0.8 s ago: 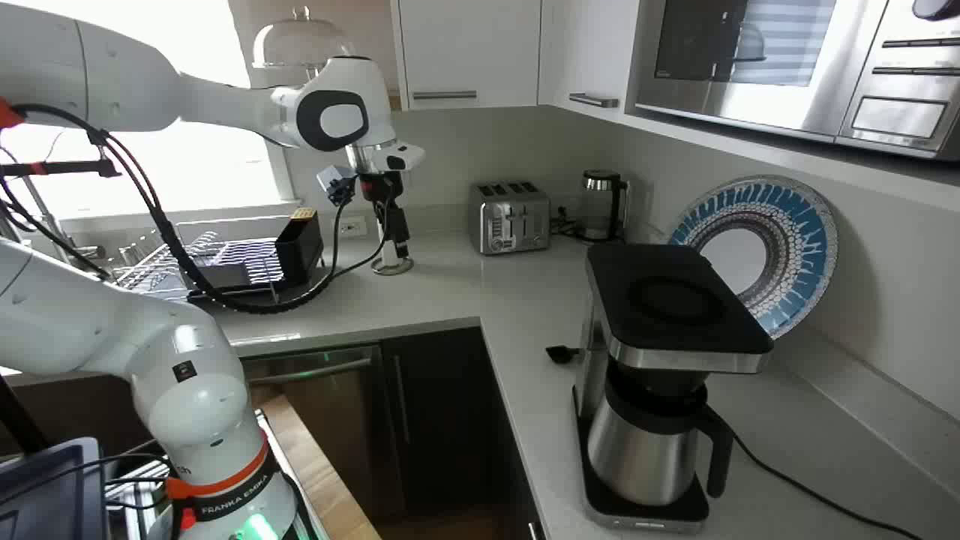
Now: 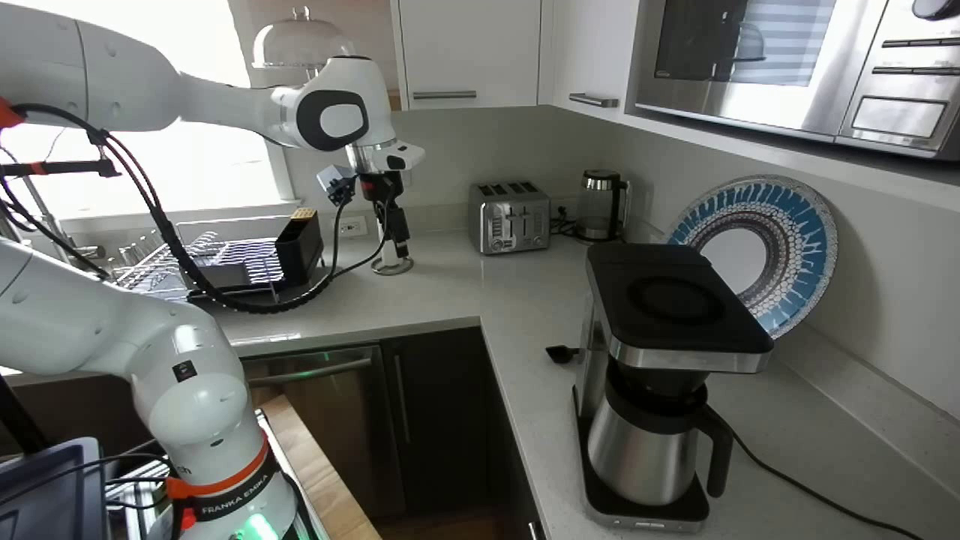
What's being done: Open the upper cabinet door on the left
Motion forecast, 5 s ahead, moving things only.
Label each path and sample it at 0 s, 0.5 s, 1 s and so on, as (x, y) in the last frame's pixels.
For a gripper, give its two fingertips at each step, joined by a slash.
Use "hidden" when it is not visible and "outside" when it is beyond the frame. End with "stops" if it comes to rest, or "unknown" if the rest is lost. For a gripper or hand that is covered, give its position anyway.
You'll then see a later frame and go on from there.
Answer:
gripper: (405, 257)/(393, 241) (398, 218)/(382, 203) (376, 155)/(355, 131) (374, 137)/(353, 110) (387, 116)/(370, 83) (400, 115)/(389, 81) (402, 112)/(390, 77) (412, 106)/(405, 70) (414, 106)/(413, 69) (418, 108)/(418, 73) (423, 113)/(423, 86)

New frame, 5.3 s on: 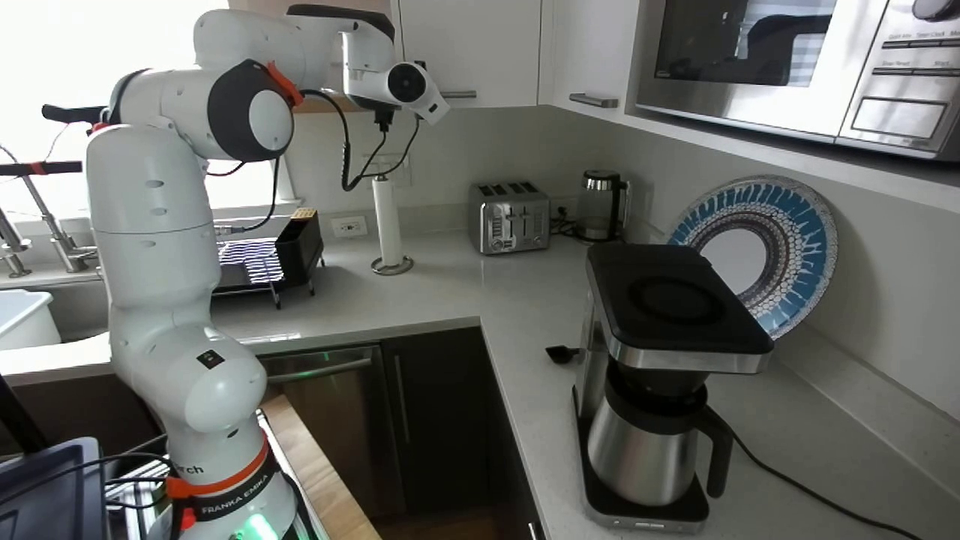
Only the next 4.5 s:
white cabinet door with metal handle: (470, 52) (470, 52) (475, 53) (480, 54) (492, 55) (509, 55) stops
gripper: (425, 102)/(424, 87) (425, 99)/(425, 96) (428, 100)/(427, 97) (441, 103)/(441, 99) (475, 107)/(475, 100) (504, 108)/(503, 75) (521, 68)/(519, 17) (518, 98)/(519, 48) (490, 179)/(497, 137) (452, 182)/(458, 144)

